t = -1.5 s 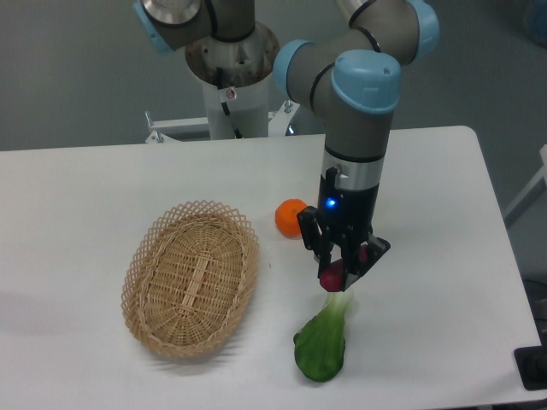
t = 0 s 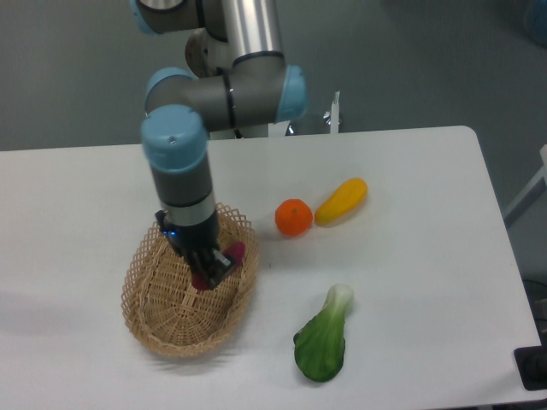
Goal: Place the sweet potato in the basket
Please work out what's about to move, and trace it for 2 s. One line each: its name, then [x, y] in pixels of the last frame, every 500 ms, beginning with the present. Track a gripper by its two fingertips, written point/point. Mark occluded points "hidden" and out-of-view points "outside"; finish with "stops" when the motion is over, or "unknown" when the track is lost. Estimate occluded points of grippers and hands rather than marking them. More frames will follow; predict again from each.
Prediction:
purple sweet potato: [218, 266] [204, 266] [196, 272] [200, 287] [198, 290]
gripper: [210, 285]/[199, 276] [193, 287]/[184, 277] [187, 288]/[179, 278] [196, 304]/[166, 276] [265, 310]/[219, 291]

